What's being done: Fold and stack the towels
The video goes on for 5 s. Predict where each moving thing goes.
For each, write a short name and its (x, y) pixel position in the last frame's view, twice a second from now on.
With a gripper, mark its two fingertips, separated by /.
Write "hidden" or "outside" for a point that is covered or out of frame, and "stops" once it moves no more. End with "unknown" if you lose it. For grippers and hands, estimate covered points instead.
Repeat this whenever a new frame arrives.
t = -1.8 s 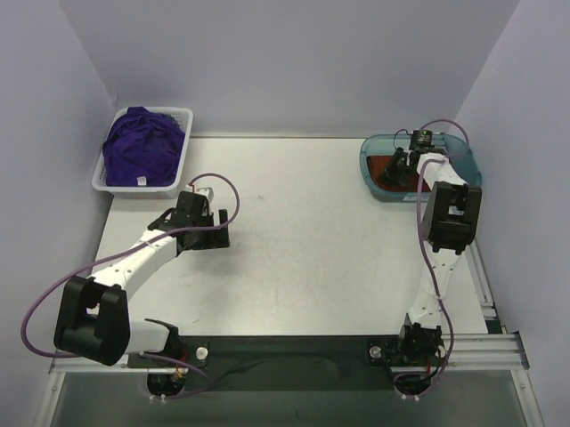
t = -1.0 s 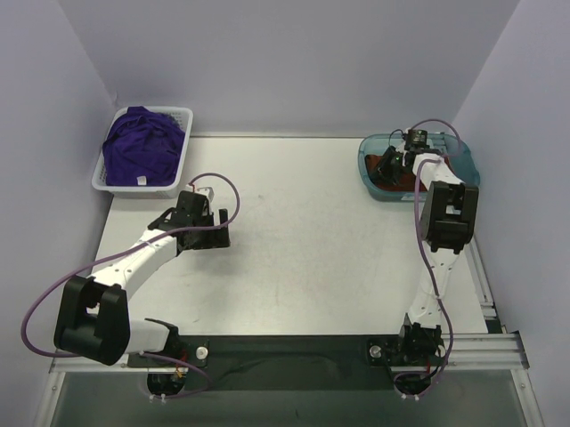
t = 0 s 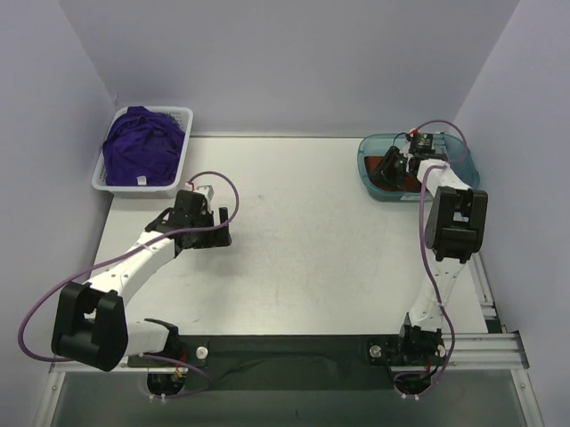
robot's left gripper: (202, 243)/(231, 240) (203, 243)/(231, 240) (203, 244)/(231, 241) (203, 245)/(231, 242) (204, 243)/(232, 240) (196, 232)/(225, 228) (142, 169)/(171, 153) (132, 173)/(152, 155) (141, 157)/(144, 154) (130, 143)/(133, 140) (144, 166)/(158, 155)
robot's right gripper: (369, 177)/(374, 181) (370, 165)/(376, 169) (370, 166)/(370, 167) (367, 155)/(368, 157) (376, 151)/(382, 156) (402, 166)/(428, 177) (390, 209)/(420, 216) (376, 229)/(405, 232) (375, 234)/(404, 237) (376, 240)/(405, 243) (374, 244)/(403, 247)

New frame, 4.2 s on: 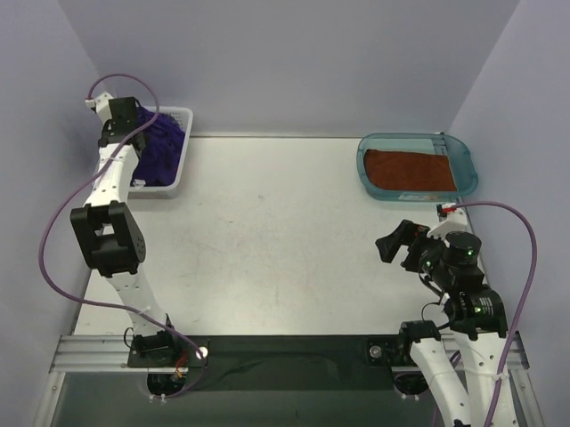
purple towel: (146, 148) (148, 150) (149, 153) (150, 154) (146, 156) (145, 154) (145, 152) (145, 152) (144, 150) (131, 138) (222, 155)
robot's left gripper: (133, 145)/(136, 142) (141, 155)/(145, 152) (141, 165)/(158, 152) (135, 160)/(147, 150) (105, 170)/(119, 154) (126, 161)/(146, 146) (133, 209)/(154, 194) (128, 204)/(140, 186) (127, 187)/(127, 187) (78, 91)/(78, 91) (187, 22)/(187, 22)
robot's right gripper: (376, 237)/(405, 239) (375, 242)/(404, 244) (374, 244)/(403, 247) (372, 246)/(401, 247) (370, 248)/(399, 247) (370, 249)/(399, 248) stops

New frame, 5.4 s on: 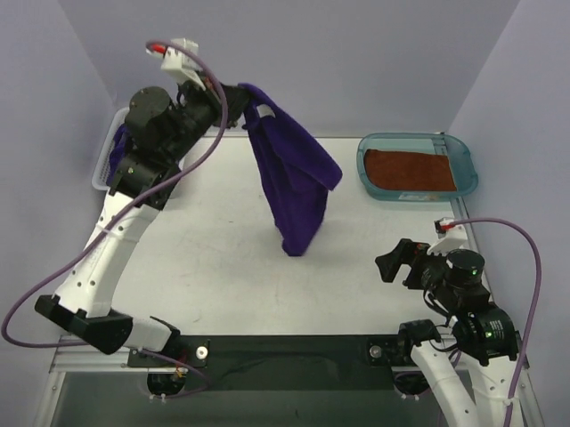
purple towel: (293, 170) (278, 256) (272, 275) (271, 275) (287, 274) (302, 275) (311, 277) (320, 280) (320, 277) (315, 272) (315, 272)
robot's left gripper: (249, 87)/(249, 87) (224, 268)/(225, 267) (191, 253)/(221, 243) (217, 269)/(246, 266) (233, 274)/(255, 273) (216, 268)/(236, 263) (230, 269)/(255, 265) (229, 288)/(245, 285) (233, 288)/(238, 288) (218, 280)/(237, 274) (233, 265)/(255, 266)
robot's right gripper: (375, 253)/(405, 252) (362, 261)/(389, 262) (335, 271)/(353, 270) (314, 258)/(329, 257) (335, 248)/(335, 248) (386, 258)/(387, 258) (348, 252)/(365, 250) (286, 263)/(300, 259) (279, 248)/(279, 248) (302, 214)/(319, 215) (332, 268)/(349, 267)

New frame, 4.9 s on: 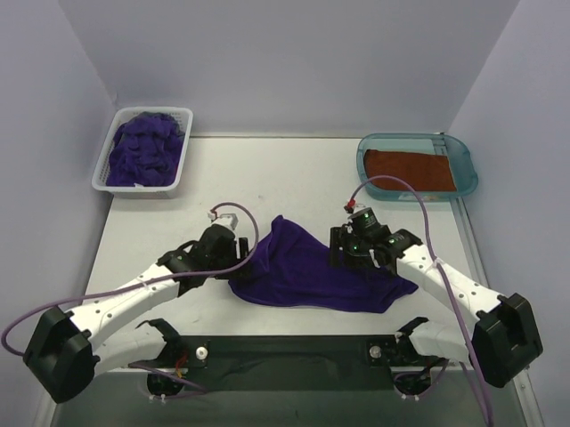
robot's left gripper: (229, 268)/(252, 267) (248, 255)/(265, 259) (252, 263)/(266, 268) (253, 268)/(264, 273) (254, 265)/(255, 266) (205, 253)/(205, 253) (184, 272)/(202, 260) (204, 268)/(226, 260) (224, 265)/(245, 259) (238, 234)/(262, 228) (208, 250)/(229, 241)
robot's right gripper: (328, 262)/(345, 260) (334, 272)/(351, 270) (335, 272)/(352, 270) (335, 273)/(352, 270) (338, 273)/(355, 271) (358, 276)/(373, 281) (341, 260)/(356, 260) (312, 268)/(322, 265) (341, 282)/(351, 283) (330, 274)/(343, 272) (299, 217)/(313, 211)

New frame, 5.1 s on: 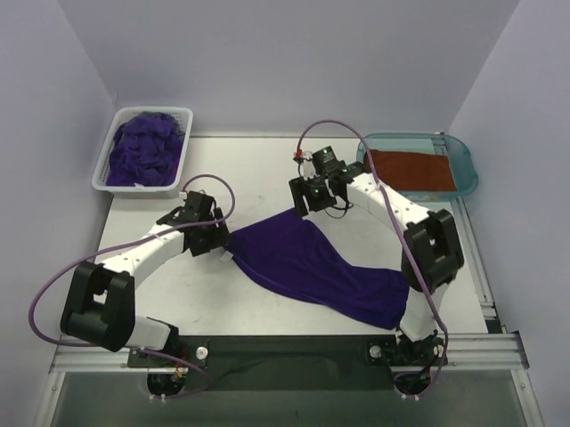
purple towel: (321, 272) (321, 272) (321, 272) (321, 272) (315, 253) (299, 203) (283, 152) (275, 136) (281, 175) (278, 206) (278, 203)
robot's left gripper: (209, 250)/(230, 241) (215, 252)/(229, 246) (220, 251)/(228, 247) (222, 250)/(227, 248) (222, 243)/(224, 243) (224, 173)/(225, 173) (201, 77)/(202, 77) (175, 67)/(177, 68) (148, 106)/(150, 108) (210, 67)/(212, 67) (232, 129)/(233, 129)
robot's right gripper: (297, 214)/(310, 207) (288, 211)/(299, 206) (285, 211)/(293, 207) (287, 211)/(291, 210) (290, 210)/(290, 210) (304, 150)/(304, 150) (355, 67)/(355, 67) (384, 60)/(384, 60) (423, 96)/(423, 96) (363, 56)/(363, 56) (334, 110)/(334, 110)

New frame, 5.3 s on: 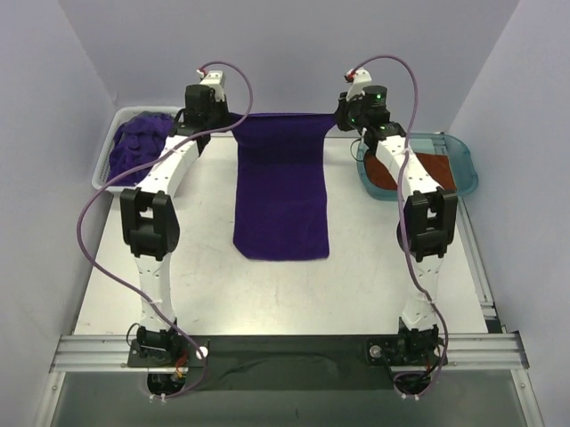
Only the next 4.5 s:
purple towel: (281, 185) (283, 188) (285, 197) (291, 227) (293, 237) (290, 244) (290, 236) (290, 237) (292, 259) (291, 258)
robot's left gripper: (229, 118)/(230, 118) (224, 141)/(225, 141) (197, 153)/(198, 154) (158, 159)/(159, 161) (209, 103)/(210, 103) (233, 161)/(234, 161) (235, 144)/(236, 144) (234, 156)/(235, 155) (244, 217)/(245, 217) (246, 259)/(247, 259)
robot's right gripper: (336, 113)/(336, 113) (342, 132)/(342, 132) (384, 149)/(384, 149) (445, 157)/(445, 157) (388, 88)/(388, 88) (337, 147)/(337, 147) (336, 137)/(336, 137) (339, 157)/(339, 157) (349, 204)/(349, 204) (335, 259)/(335, 259)

